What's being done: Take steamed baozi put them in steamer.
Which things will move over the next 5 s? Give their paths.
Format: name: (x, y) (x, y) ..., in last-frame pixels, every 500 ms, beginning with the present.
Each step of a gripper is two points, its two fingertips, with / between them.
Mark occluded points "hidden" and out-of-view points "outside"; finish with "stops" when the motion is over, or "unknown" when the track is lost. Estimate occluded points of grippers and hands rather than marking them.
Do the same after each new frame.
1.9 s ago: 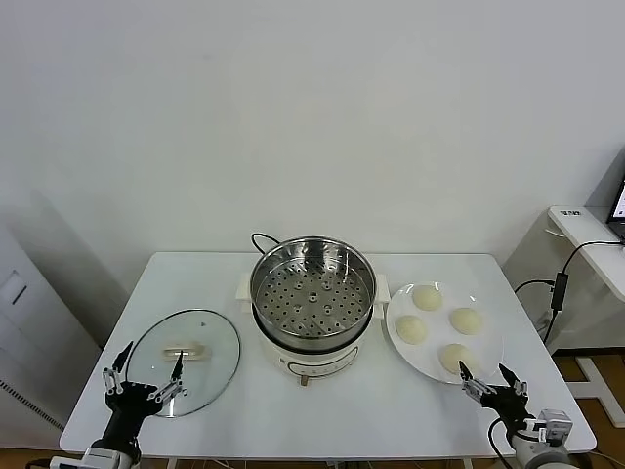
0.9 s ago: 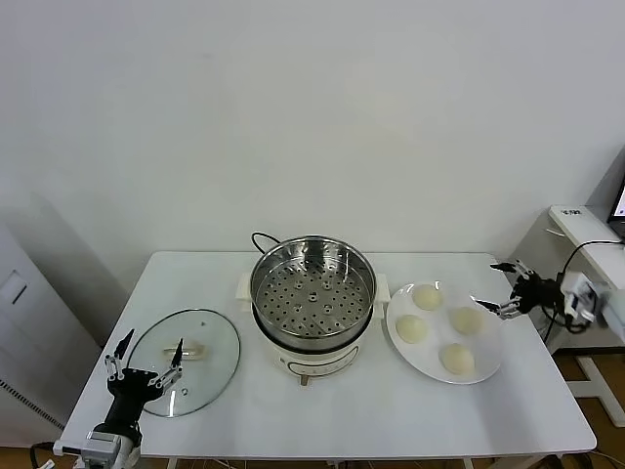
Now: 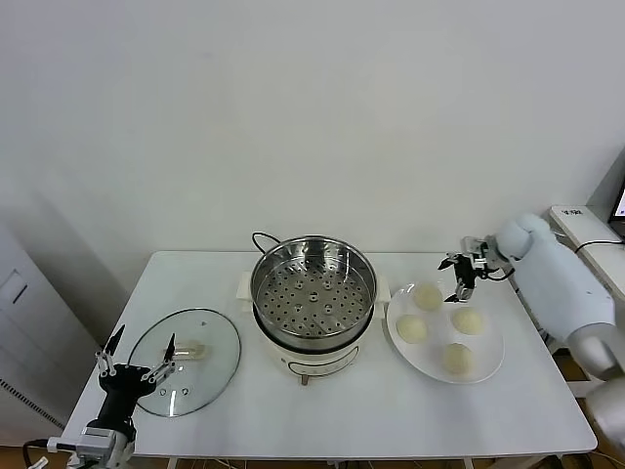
white baozi: (427, 297) (427, 297) (427, 294) (416, 269) (359, 229) (325, 262) (316, 275) stops
robot's left gripper: (137, 308)/(185, 316) (138, 307)/(187, 316) (140, 308)/(188, 317) (137, 307)/(185, 316) (134, 306)/(183, 314) (131, 301)/(182, 310) stops
robot's right gripper: (443, 266)/(448, 296) (434, 278)/(440, 306) (436, 284)/(440, 298) (422, 236)/(427, 249) (346, 222)/(358, 233) (319, 262)/(334, 268) (312, 269)/(332, 274) (302, 249)/(335, 262) (362, 206)/(381, 236) (414, 255)/(426, 285) (416, 297)/(428, 328)

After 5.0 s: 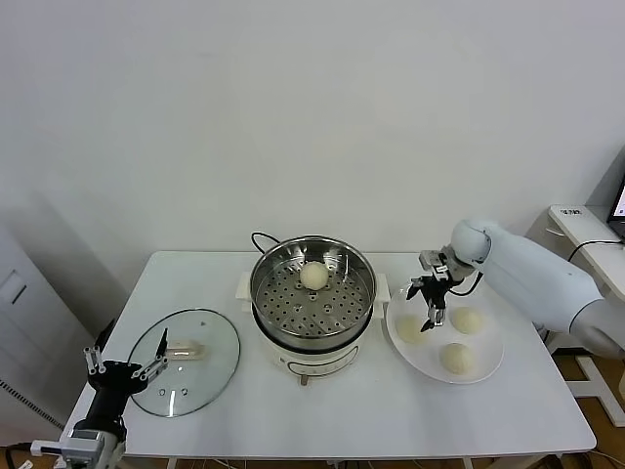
white baozi: (411, 329) (410, 327) (408, 324) (376, 276) (331, 262) (290, 289) (281, 299) stops
robot's right gripper: (416, 297)/(428, 328) (415, 310)/(425, 335) (419, 306)/(423, 316) (399, 239)/(403, 250) (326, 261)/(328, 273) (294, 282)/(294, 297) (292, 268)/(291, 301) (351, 222)/(356, 255) (439, 261)/(452, 292) (457, 318)/(474, 350) (457, 335)/(473, 362)

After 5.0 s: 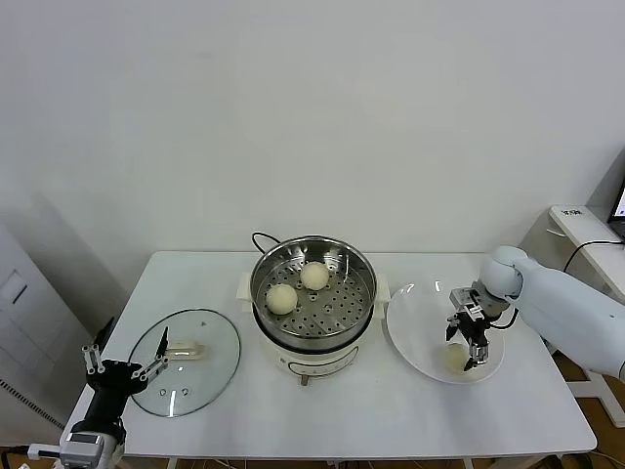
white baozi: (456, 358) (422, 322) (388, 287) (350, 271) (327, 308) (319, 326) stops
robot's left gripper: (126, 300)/(179, 310) (125, 299)/(178, 308) (125, 295)/(178, 304) (124, 294)/(177, 302) (122, 293)/(176, 300) (123, 293)/(177, 300) (124, 289)/(178, 296) (129, 290)/(183, 298) (131, 294)/(184, 303) stops
robot's right gripper: (457, 335)/(473, 362) (461, 336)/(468, 348) (423, 245)/(431, 257) (346, 266)/(360, 273) (325, 319)/(341, 320) (312, 319)/(346, 320) (354, 232)/(384, 256) (443, 242)/(459, 272) (465, 286)/(478, 316) (471, 297)/(482, 326) (476, 304)/(481, 316)

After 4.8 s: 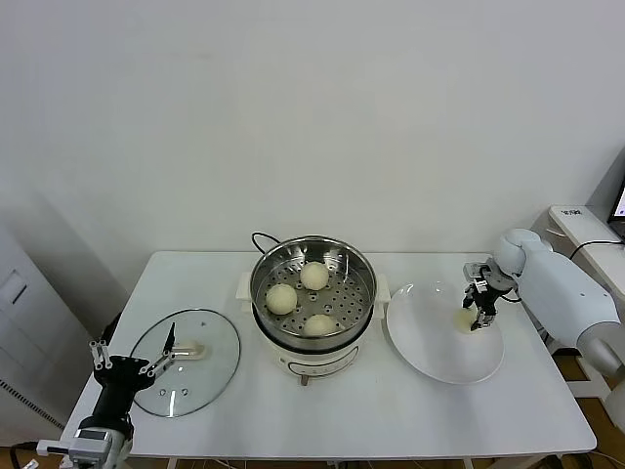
white baozi: (467, 320) (454, 301) (387, 247) (343, 269) (344, 286) (345, 296) stops
robot's left gripper: (133, 296)/(185, 306) (128, 293)/(181, 302) (127, 287)/(182, 296) (126, 287)/(180, 296) (128, 288)/(182, 296) (127, 287)/(182, 295) (130, 285)/(184, 295) (131, 284)/(184, 294) (131, 287)/(183, 299) (145, 314)/(182, 335) (174, 330)/(190, 355)
robot's right gripper: (474, 302)/(481, 321) (462, 285)/(465, 295) (389, 227)/(391, 237) (352, 262)/(353, 272) (354, 280)/(356, 294) (352, 261)/(355, 293) (335, 190)/(320, 219) (421, 182)/(390, 188) (468, 270)/(435, 268) (501, 320)/(463, 316) (510, 341)/(470, 336)

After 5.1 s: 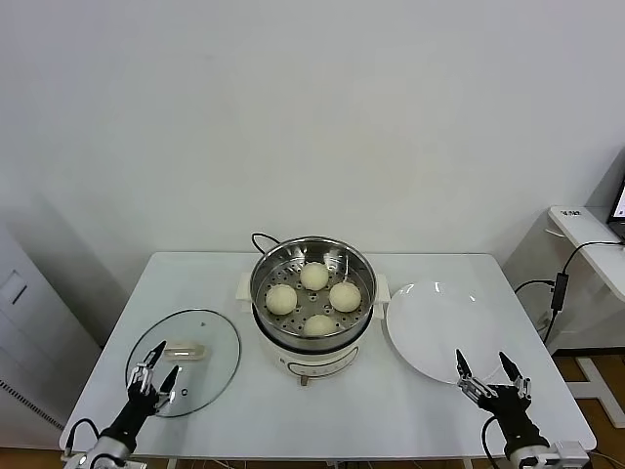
glass lid with white handle: (184, 362) (184, 362) (176, 356) (167, 349) (156, 334) (162, 297) (246, 287) (302, 285) (311, 283) stops
robot's left gripper: (177, 327)/(191, 351) (181, 310)/(191, 333) (184, 300)/(191, 321) (186, 306)/(190, 313) (158, 289)/(159, 291) (153, 244)/(155, 247) (248, 237)/(249, 239) (311, 237)/(312, 240) (318, 234)/(318, 236) (321, 236)/(321, 239) (318, 238)/(319, 246)
robot's right gripper: (513, 344)/(472, 340) (518, 354)/(475, 350) (521, 358)/(478, 353) (522, 358)/(479, 353) (519, 353)/(476, 348) (517, 351)/(475, 348) (529, 364)/(486, 361) (534, 371)/(490, 367) (532, 371)/(488, 368) (531, 371)/(487, 368) (528, 365)/(484, 363)

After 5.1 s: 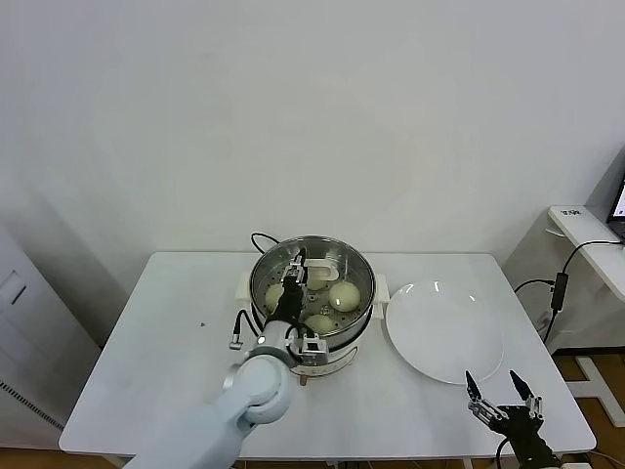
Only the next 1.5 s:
robot's left gripper: (317, 237)/(319, 249) (303, 231)/(320, 263) (243, 219)/(282, 246) (173, 261)/(220, 273)
robot's right gripper: (525, 364)/(482, 362) (507, 347)/(466, 346) (496, 321)/(457, 320) (489, 316)/(451, 315)

